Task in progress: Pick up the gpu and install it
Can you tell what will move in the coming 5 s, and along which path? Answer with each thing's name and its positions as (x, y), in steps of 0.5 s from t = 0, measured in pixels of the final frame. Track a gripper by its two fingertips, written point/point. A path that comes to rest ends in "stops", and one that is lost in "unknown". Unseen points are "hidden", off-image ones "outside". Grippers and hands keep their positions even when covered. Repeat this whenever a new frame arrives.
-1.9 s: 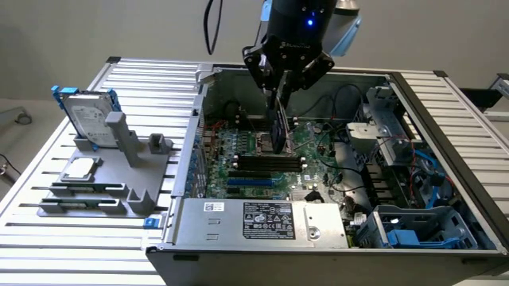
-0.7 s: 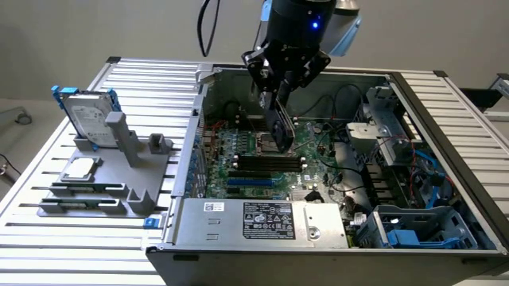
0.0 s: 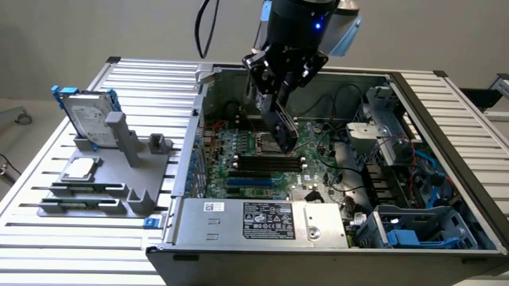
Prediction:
black graphics card: (276, 114) (275, 114) (274, 115) (274, 116) (273, 117) (273, 119) (274, 120) (275, 122) (276, 124) (276, 127) (275, 129)
gripper: (277, 106)/(269, 107) (277, 106)/(269, 109) (277, 107)/(269, 110) (277, 112)/(270, 115) (277, 113)/(270, 117) (277, 114)/(271, 118) (277, 115)/(272, 119) (279, 116)/(275, 120) (282, 116)/(278, 122) (281, 119)/(278, 124) (280, 122)/(277, 128)

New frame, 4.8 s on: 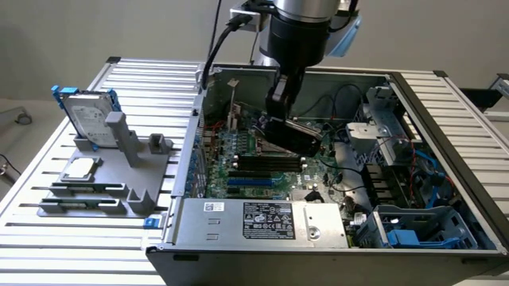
black graphics card: (275, 128) (275, 130) (274, 133) (275, 136) (272, 141) (268, 146) (265, 150) (262, 154) (259, 158) (258, 160) (257, 161)
gripper: (280, 121)/(277, 127) (279, 124)/(277, 130) (278, 128)/(277, 134) (277, 131)/(277, 137) (276, 134)/(277, 141) (270, 137)/(270, 144) (264, 142)/(265, 148) (263, 146)/(264, 152) (261, 150)/(261, 157) (260, 151)/(261, 158) (258, 154)/(259, 161)

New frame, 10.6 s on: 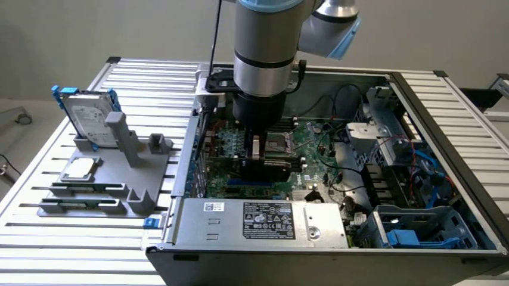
gripper: (251, 162)/(251, 169) (250, 162)/(250, 168) (249, 162)/(250, 169) (249, 162)/(249, 169) (249, 163)/(249, 169) (249, 163)/(249, 170) (249, 163)/(249, 170) (249, 163)/(249, 171) (249, 160)/(249, 170) (249, 154)/(250, 164) (250, 150)/(250, 160)

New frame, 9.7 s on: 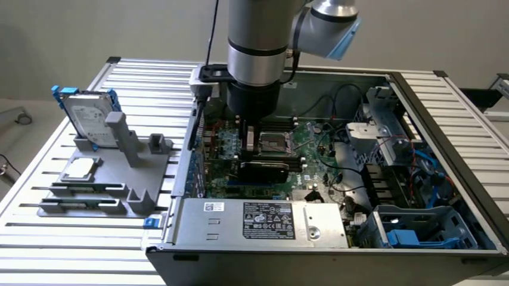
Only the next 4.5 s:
gripper: (246, 157)/(246, 158) (246, 158)/(246, 158) (246, 159)/(246, 159) (246, 160)/(246, 160) (245, 160)/(245, 160) (244, 159)/(244, 159) (243, 157)/(243, 158) (239, 157)/(239, 157) (237, 156)/(237, 156) (234, 155)/(234, 155)

